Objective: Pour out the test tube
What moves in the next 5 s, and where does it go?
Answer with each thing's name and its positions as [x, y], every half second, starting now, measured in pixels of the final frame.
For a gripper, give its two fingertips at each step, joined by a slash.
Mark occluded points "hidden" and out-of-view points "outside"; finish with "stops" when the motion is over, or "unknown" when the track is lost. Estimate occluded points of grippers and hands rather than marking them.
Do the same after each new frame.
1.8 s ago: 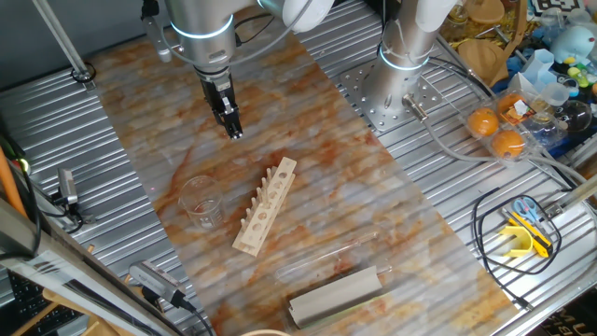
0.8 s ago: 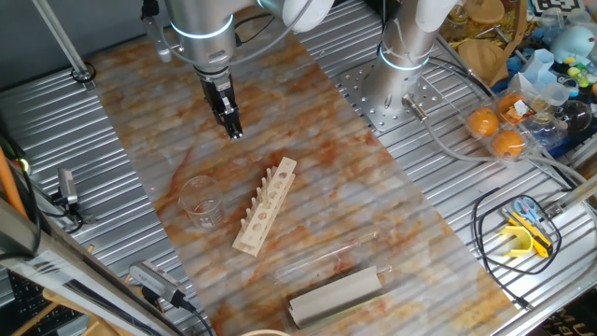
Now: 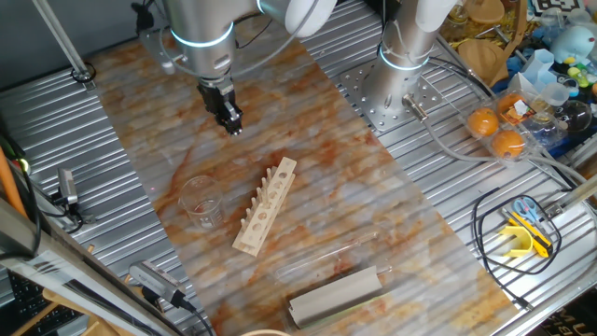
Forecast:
gripper: [233, 135]/[217, 117] [228, 130]/[222, 126] [225, 130]/[225, 130] [221, 142]/[221, 142] [220, 148]/[220, 148] [221, 148]/[221, 148] [220, 155]/[220, 155] stops

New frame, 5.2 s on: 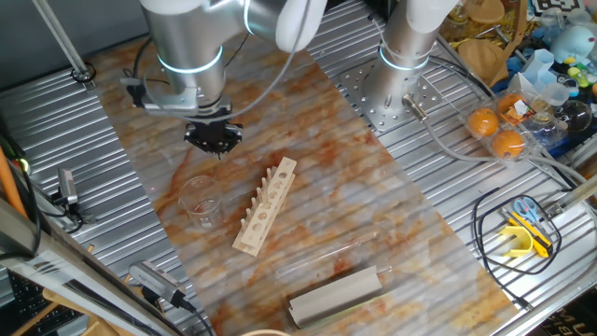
gripper: [220, 157]/[220, 157] [220, 156]/[220, 156] [230, 157]/[230, 157] [243, 168]/[243, 168] [250, 176]/[250, 176] [250, 176]/[250, 176] [261, 174]/[257, 176] [269, 185]/[262, 190] [274, 197]/[266, 203] [277, 198]/[265, 208] [280, 196]/[265, 207]

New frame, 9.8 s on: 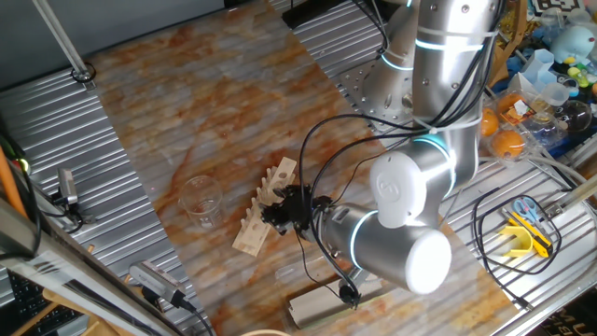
gripper: [274, 193]/[262, 205] [273, 194]/[262, 207] [271, 196]/[263, 205] [266, 199]/[261, 206] stops

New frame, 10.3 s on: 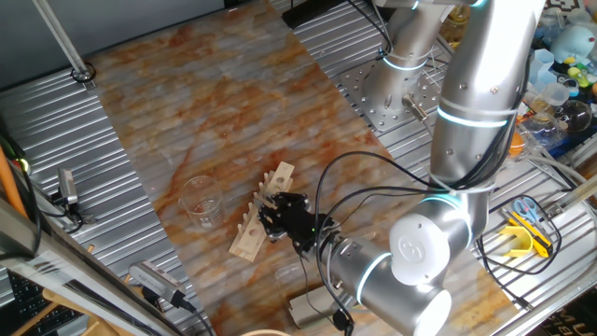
clear glass test tube: [260, 197] [257, 193] [260, 191] [258, 188] [257, 186] [252, 181] [243, 179] [237, 180] stops
gripper: [260, 195]/[256, 199] [257, 191]/[253, 196] [260, 189]/[256, 193] [258, 183]/[253, 188] [256, 179]/[251, 183] [249, 169]/[245, 173] [241, 169]/[237, 173] stops

